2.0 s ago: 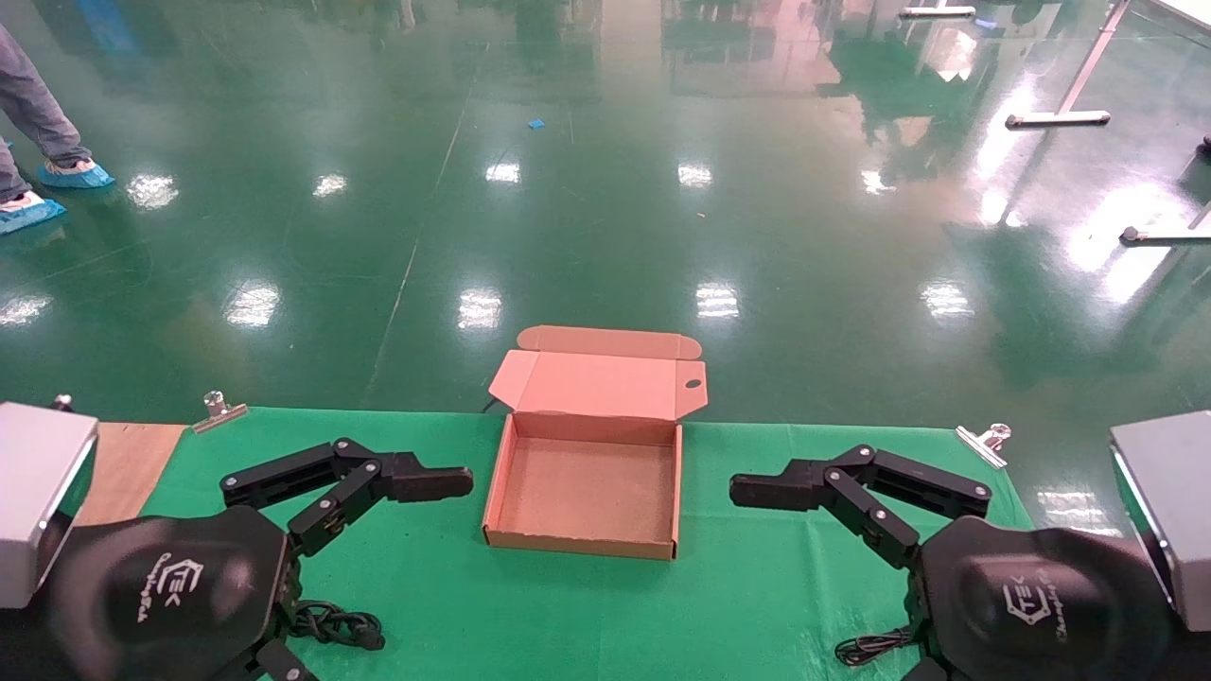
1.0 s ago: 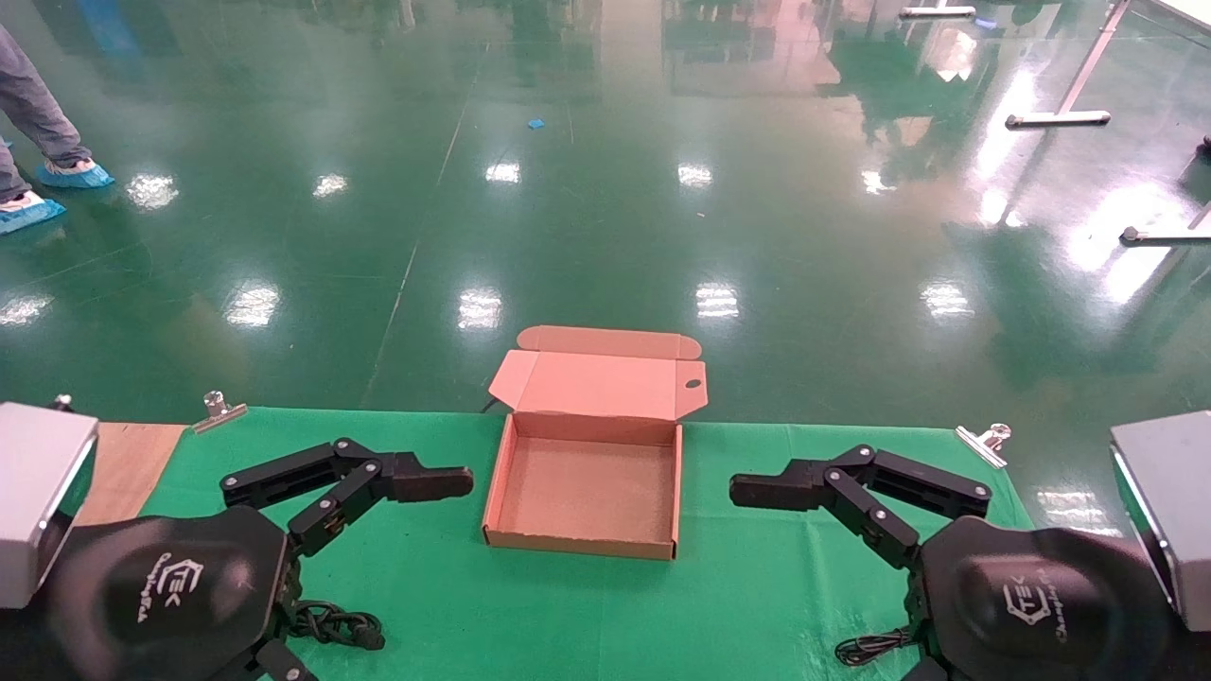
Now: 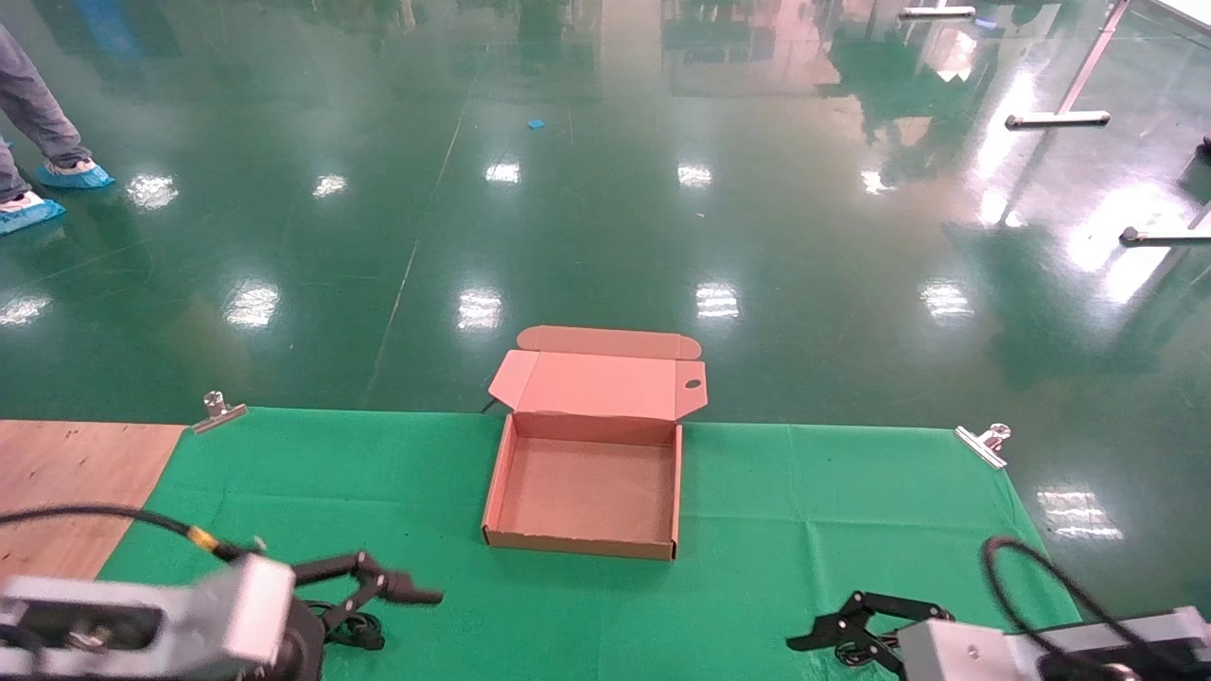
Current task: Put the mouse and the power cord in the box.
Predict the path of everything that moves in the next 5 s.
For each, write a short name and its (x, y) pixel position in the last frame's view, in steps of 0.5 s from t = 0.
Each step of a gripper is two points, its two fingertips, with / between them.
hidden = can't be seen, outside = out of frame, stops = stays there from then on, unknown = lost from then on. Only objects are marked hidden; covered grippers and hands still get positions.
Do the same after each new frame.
black bundled power cord: (318, 622) (318, 622) (318, 622) (318, 622) (317, 624) (313, 627) (310, 630) (308, 588) (346, 452) (430, 337) (497, 314)
black wired mouse: hidden hidden (1050, 672) (1050, 672) (1050, 672) (1050, 672) (1050, 672) (1022, 652) (892, 529) (742, 389) (697, 387)
robot's left gripper: outside/(434, 614) outside/(373, 602) (301, 675)/(343, 598) (282, 668)/(324, 594) (278, 665)/(317, 592) (280, 655)/(312, 595) (286, 647)/(303, 616) (292, 608)/(301, 591) (324, 457)/(331, 441) (439, 314)/(443, 297) (493, 301)/(496, 285)
robot's right gripper: outside/(805, 679) outside/(915, 651) outside/(903, 608) outside/(879, 602) outside/(876, 604) (898, 677)/(879, 612) (891, 667)/(880, 634) (884, 628)/(881, 618) (842, 466)/(841, 459) (706, 329)/(705, 323) (647, 319)/(646, 313)

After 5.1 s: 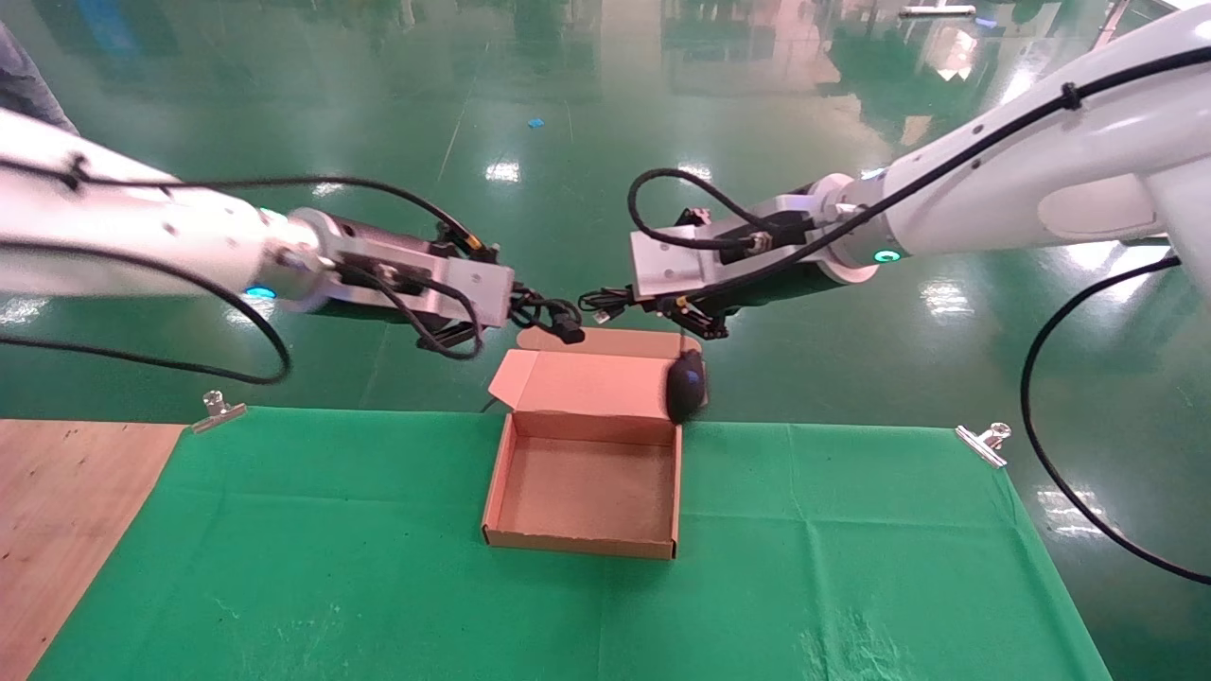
black bundled power cord: (515, 308) (586, 356) (607, 444) (613, 467) (614, 485) stops
black wired mouse: (685, 386) (720, 407) (776, 450) (773, 459) (755, 483) (644, 467) (583, 489) (581, 511) (575, 514) stops
robot's left gripper: (506, 295)/(509, 279) (566, 362)/(566, 347) (595, 454)/(596, 440) (596, 455)/(597, 439) (594, 451)/(592, 419) (509, 426)/(490, 365) (390, 425)/(356, 352) (373, 458)/(343, 385) (375, 461)/(346, 389) (377, 461)/(347, 389) (400, 455)/(368, 379)
robot's right gripper: (652, 321)/(651, 315) (719, 357)/(719, 351) (772, 378)/(771, 371) (772, 401)/(771, 395) (740, 402)/(739, 396) (624, 406)/(623, 400) (549, 442)/(547, 436) (560, 462)/(559, 456) (579, 471)/(579, 464) (582, 476)/(579, 456) (577, 529)/(578, 478)

